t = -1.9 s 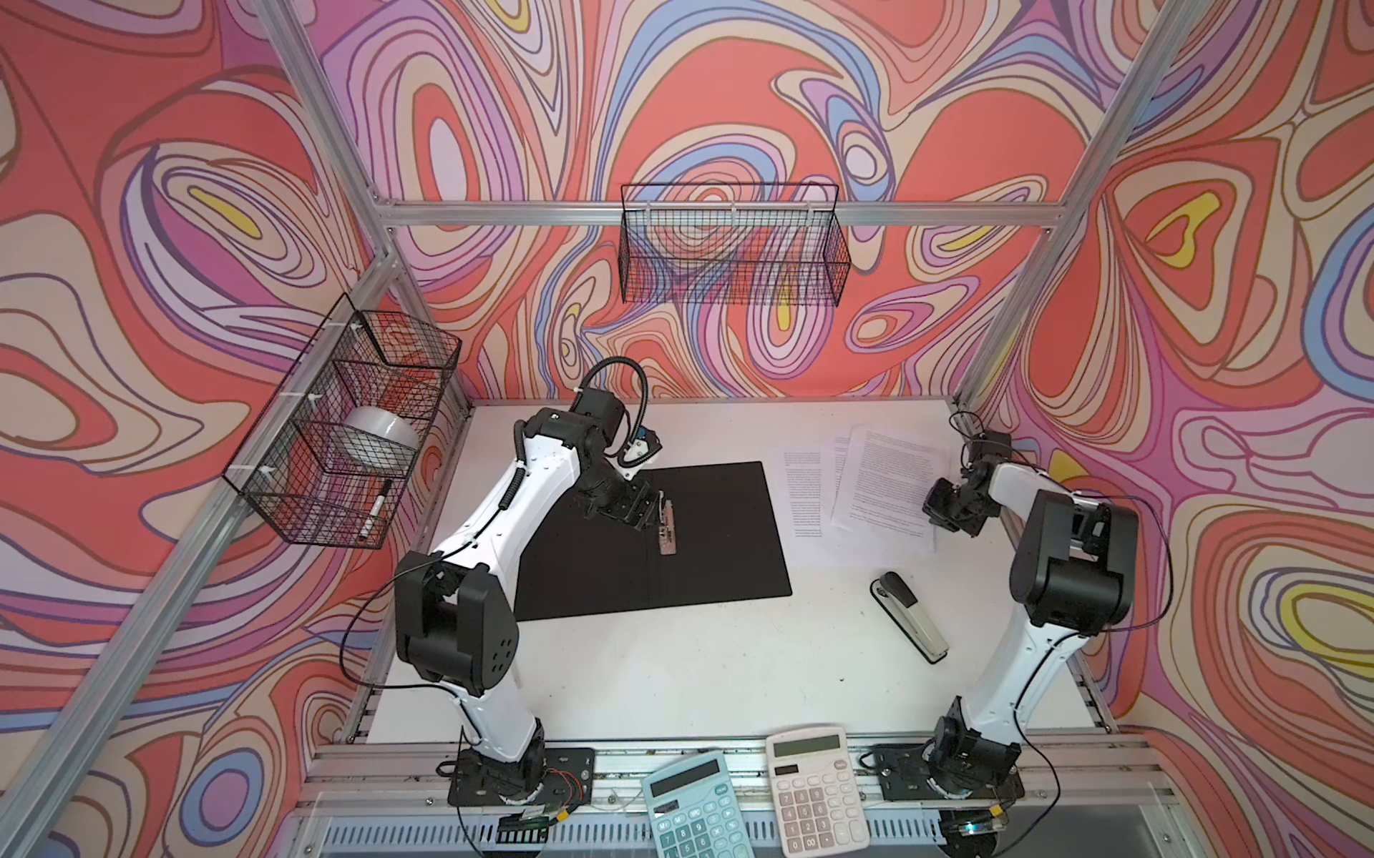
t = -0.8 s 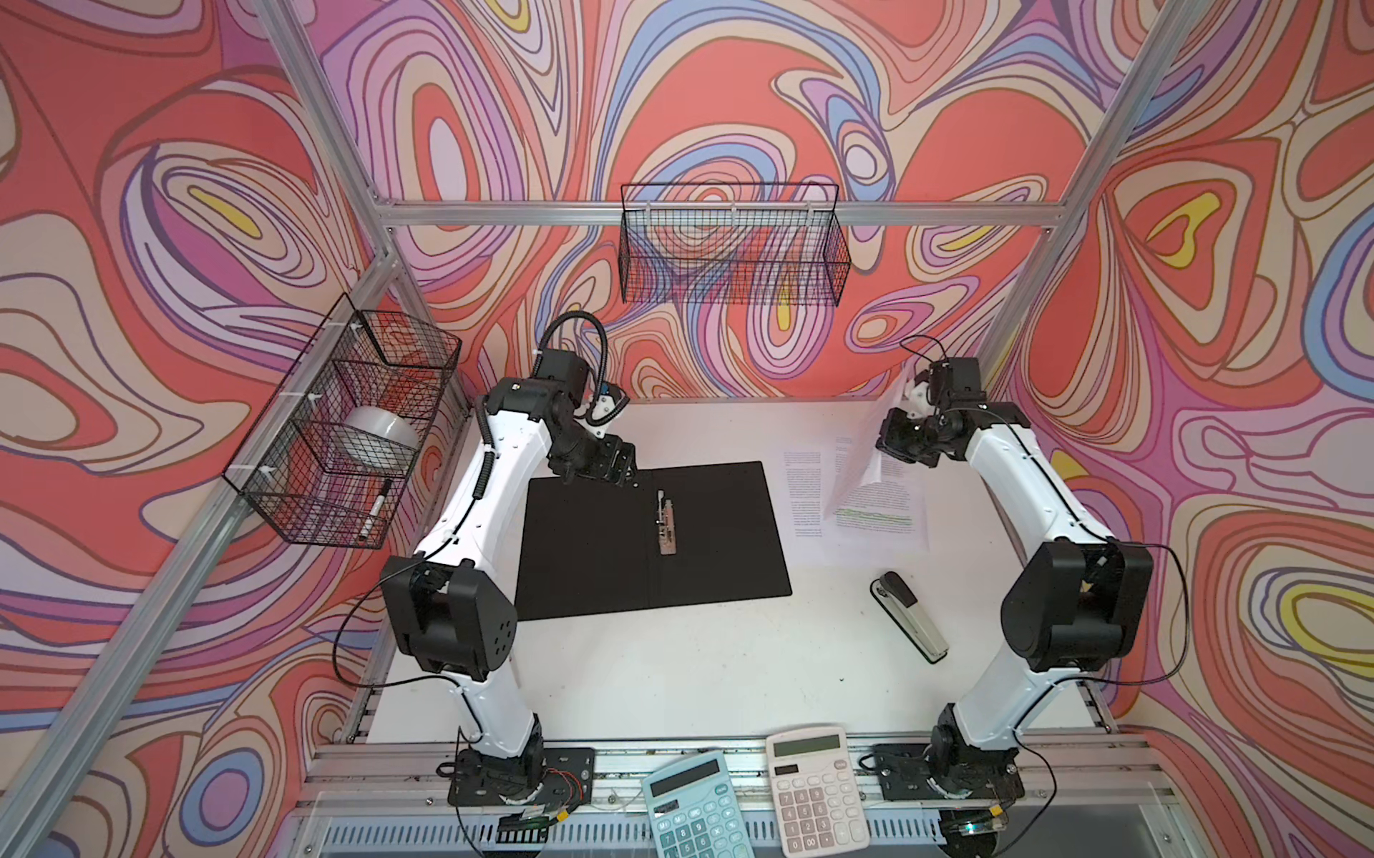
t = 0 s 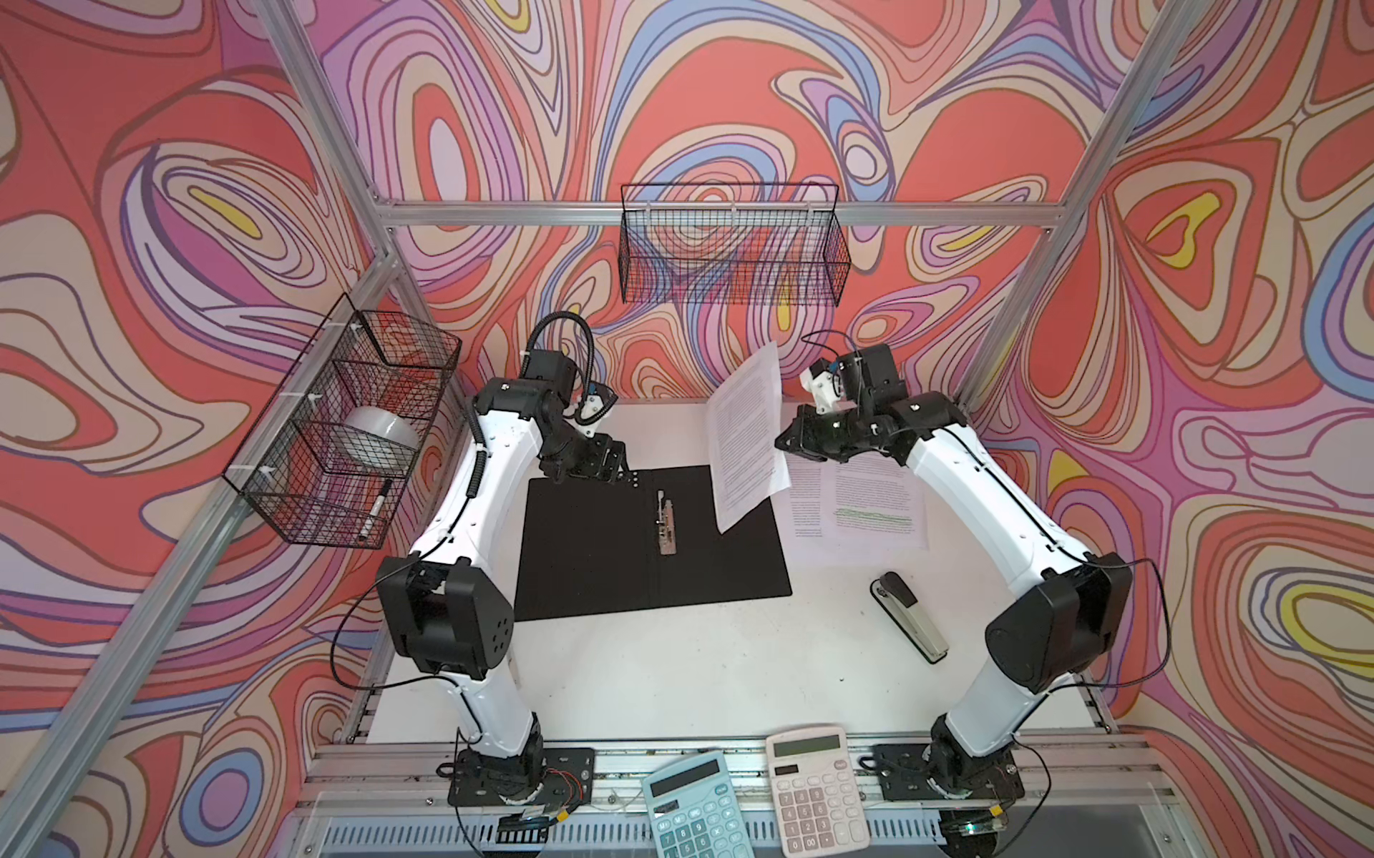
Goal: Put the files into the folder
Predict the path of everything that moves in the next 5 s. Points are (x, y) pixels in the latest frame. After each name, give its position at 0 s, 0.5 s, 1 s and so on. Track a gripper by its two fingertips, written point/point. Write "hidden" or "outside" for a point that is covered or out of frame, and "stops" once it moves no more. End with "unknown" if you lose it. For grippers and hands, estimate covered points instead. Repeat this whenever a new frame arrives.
printed paper sheet: (747, 438) (730, 502) (728, 517) stops
robot's right gripper: (776, 443)/(776, 443) (768, 499)/(768, 500) (774, 526)/(777, 527) (775, 542)/(776, 543) (772, 544)/(773, 544) (768, 541)/(780, 543) (766, 534)/(774, 537) (764, 542)/(770, 545) (758, 549)/(765, 551) (756, 551)/(763, 553) (755, 534)/(758, 535)

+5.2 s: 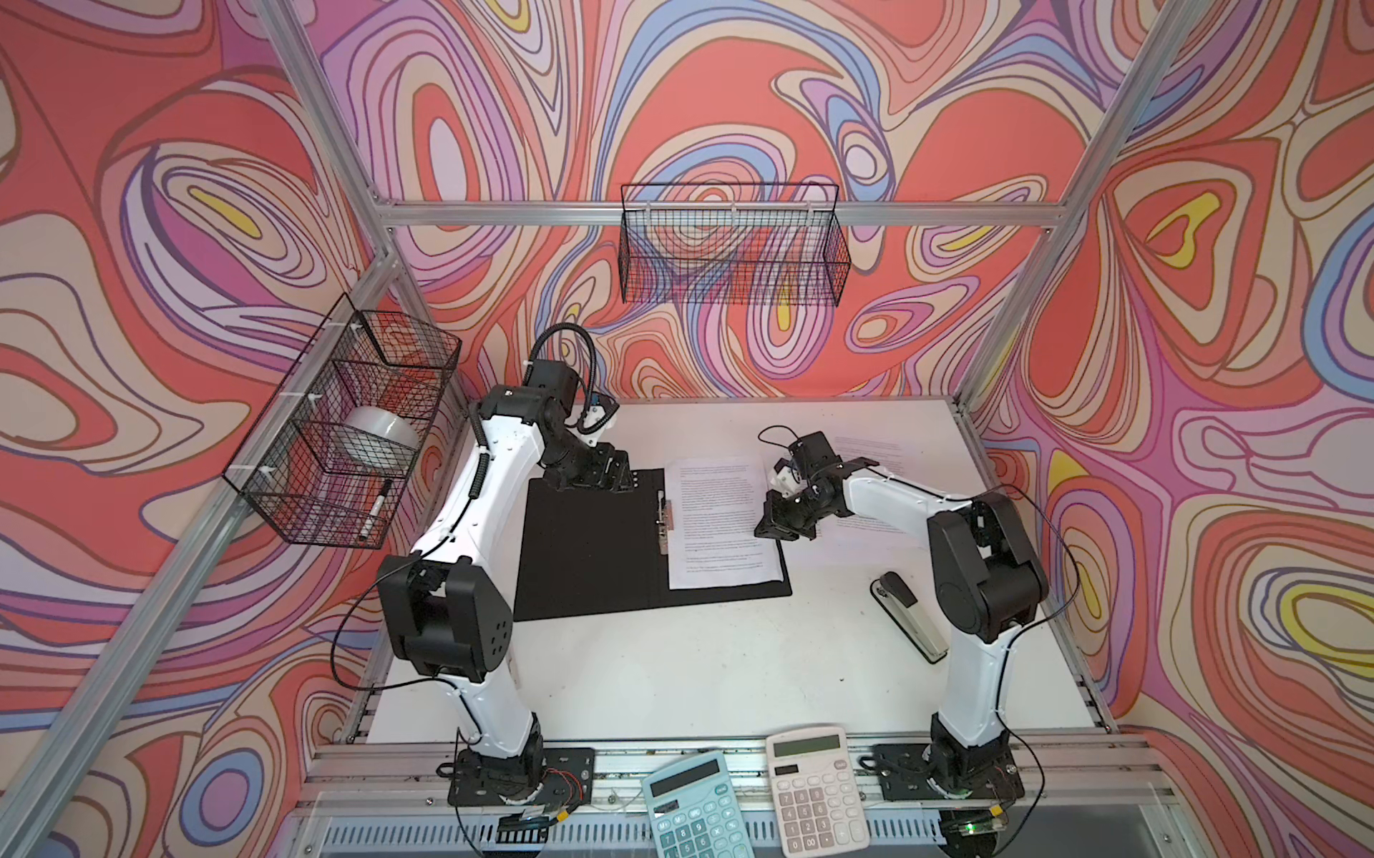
robot's right gripper: (755, 534)/(757, 535) (758, 548)/(760, 548) (758, 552)/(760, 552) (761, 556)/(763, 557) (757, 527)/(760, 528) (730, 465)/(733, 466) (721, 450)/(725, 450) (719, 447)/(723, 448) (720, 458)/(723, 458) stops

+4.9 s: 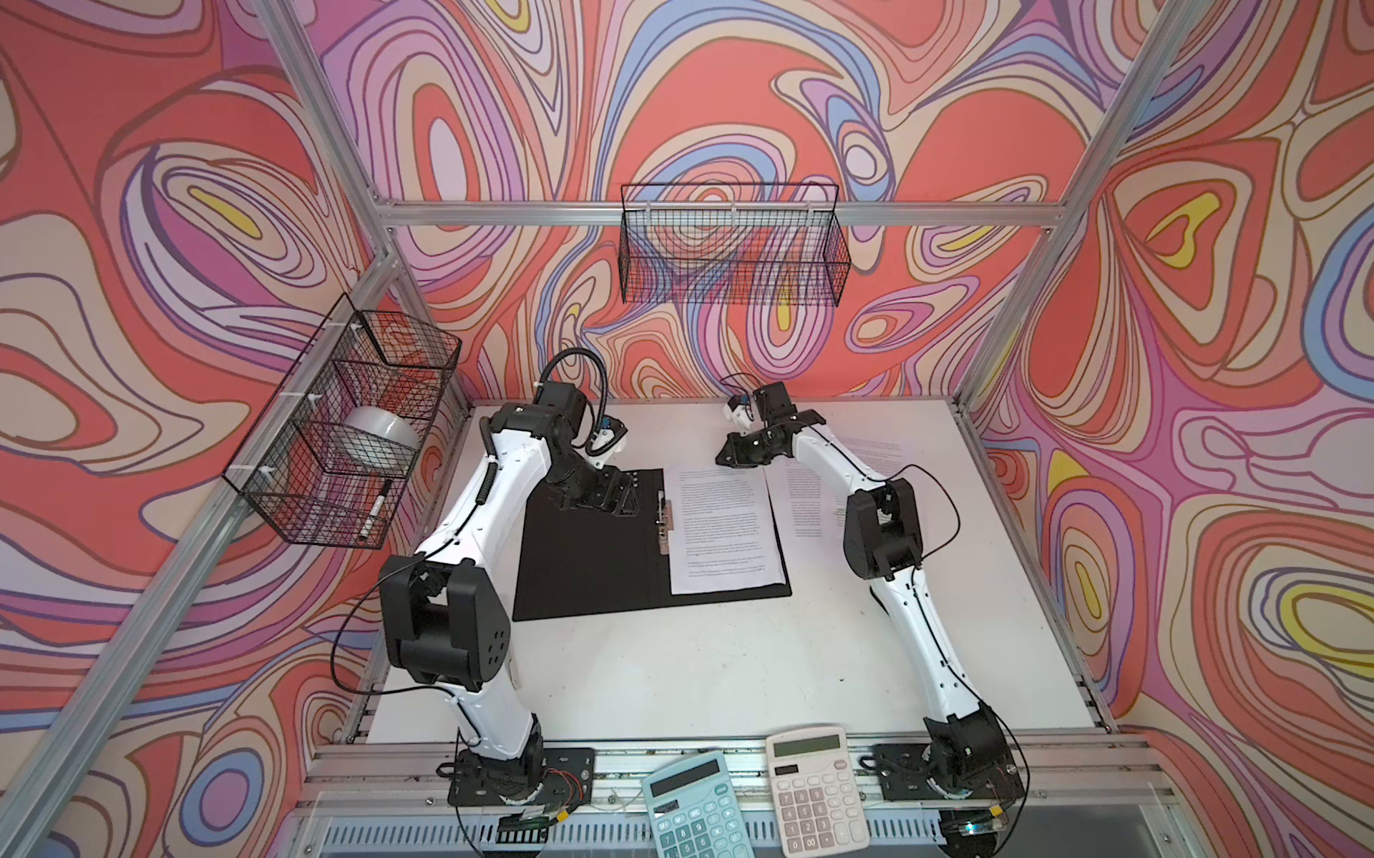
robot's right gripper: (717, 461)/(720, 461) (716, 459)/(722, 459) (722, 439)/(727, 439) (736, 447)/(742, 447) (737, 457)/(743, 456) (734, 459)/(741, 458) (735, 448)/(744, 448) (743, 449)/(750, 449) (745, 457)/(752, 457) (745, 461)/(752, 460) (756, 446)/(770, 446)

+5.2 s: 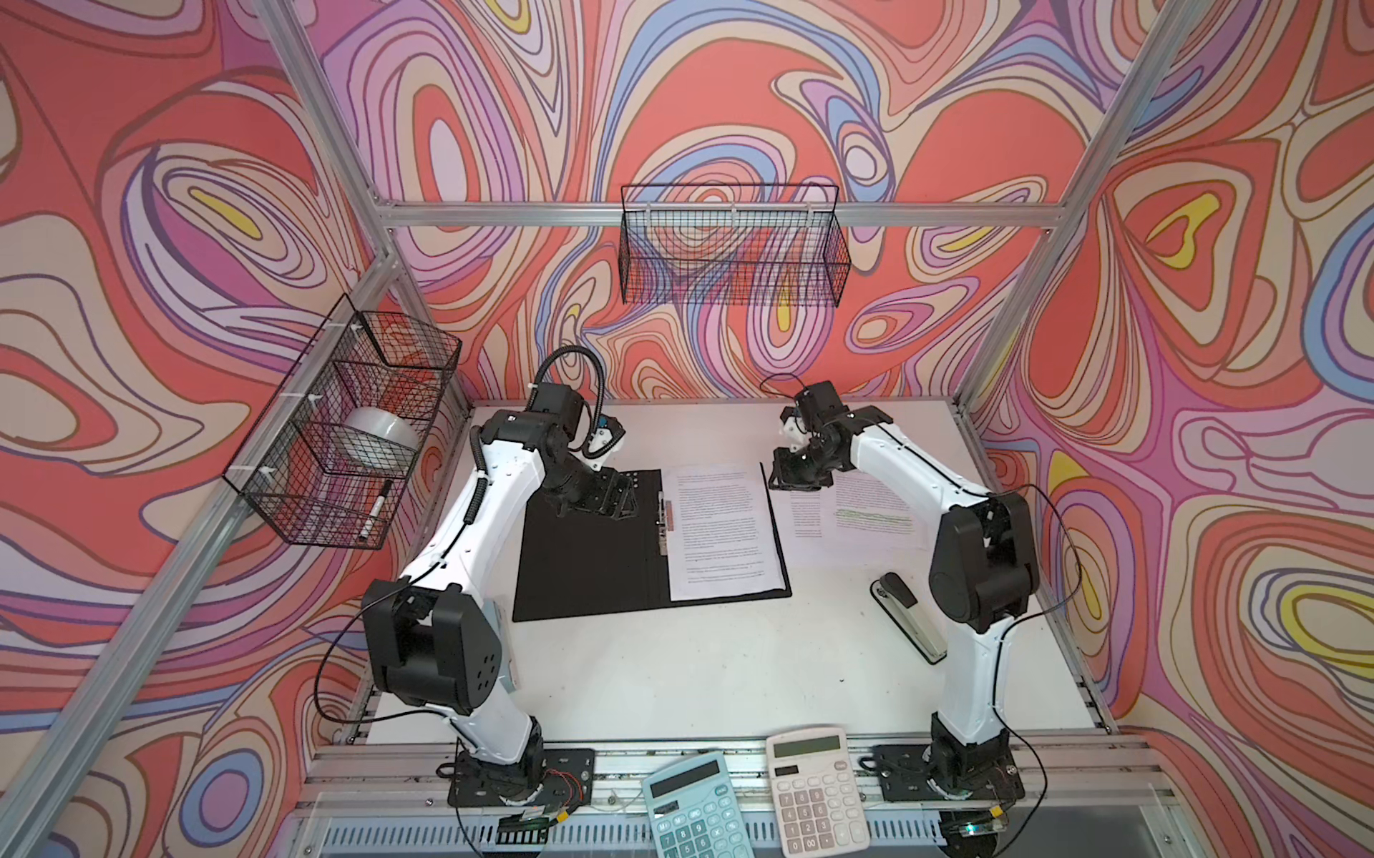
robot's right gripper: (769, 485)/(782, 486) (766, 556)/(778, 555) (768, 561)/(776, 560) (773, 572)/(779, 571) (773, 576)/(781, 575) (764, 547)/(776, 546) (759, 519)/(766, 519) (823, 477)/(840, 479) (919, 509)/(939, 518) (908, 526)/(927, 536) (913, 531)/(926, 537)

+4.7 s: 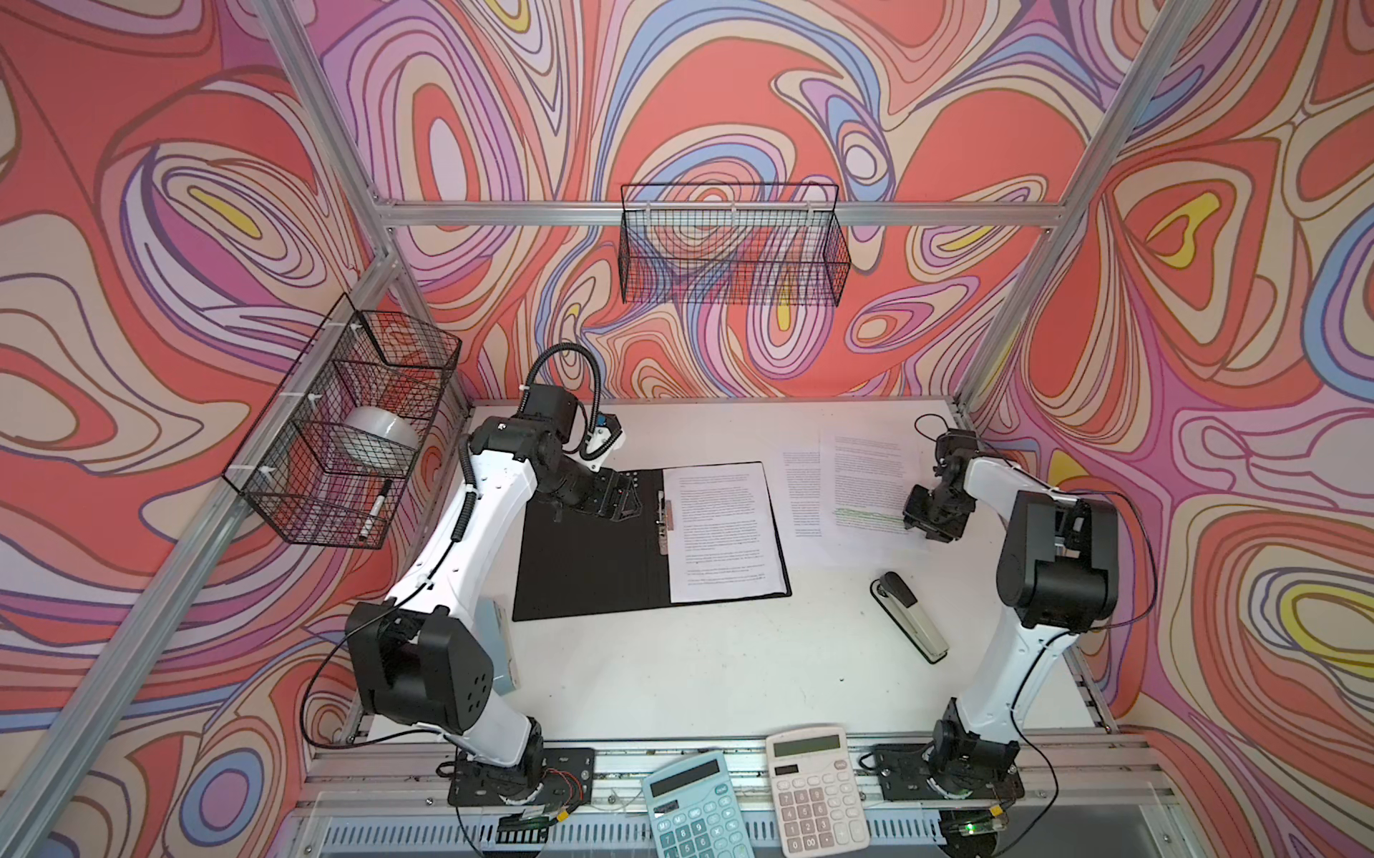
paper sheet with green highlight: (872, 491) (872, 491) (873, 491) (874, 491) (875, 491) (878, 493) (875, 493) (875, 474) (860, 451) (810, 436) (746, 465)
robot's right gripper: (908, 527)/(927, 536) (917, 532)/(925, 536) (912, 524)/(932, 532) (906, 497)/(930, 507) (907, 501)/(929, 509) (915, 503)/(927, 508) (916, 503)/(917, 503) (914, 482)/(914, 482) (882, 440)/(883, 440) (816, 417)/(817, 417) (749, 454)/(750, 454)

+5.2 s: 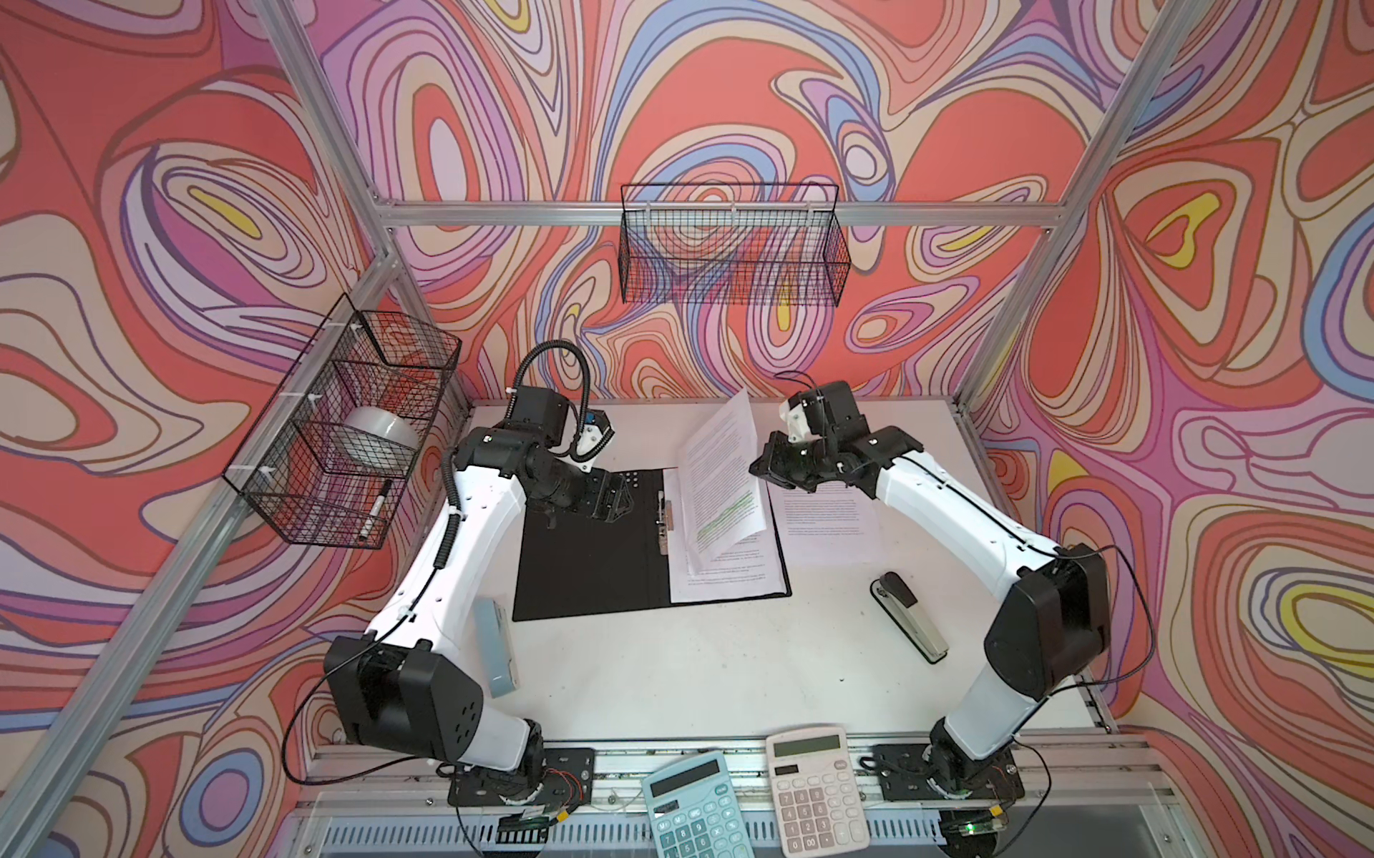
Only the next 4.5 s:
paper sheet with green highlight: (719, 480) (724, 511) (723, 525) stops
robot's left gripper: (589, 498)/(629, 506) (588, 496)/(629, 505) (588, 498)/(628, 506) (588, 498)/(629, 506) (591, 502)/(630, 510) (596, 507)/(634, 513) (595, 506)/(634, 513) (608, 509)/(645, 520) (643, 513)/(677, 524) (653, 505)/(686, 515)
robot's right gripper: (751, 468)/(751, 469) (754, 495)/(755, 496) (763, 518)/(767, 520) (762, 527)/(776, 532) (784, 546)/(789, 548) (781, 574)/(785, 576) (765, 562)/(767, 563) (774, 549)/(785, 552) (804, 590)/(822, 592) (782, 608)/(803, 606)

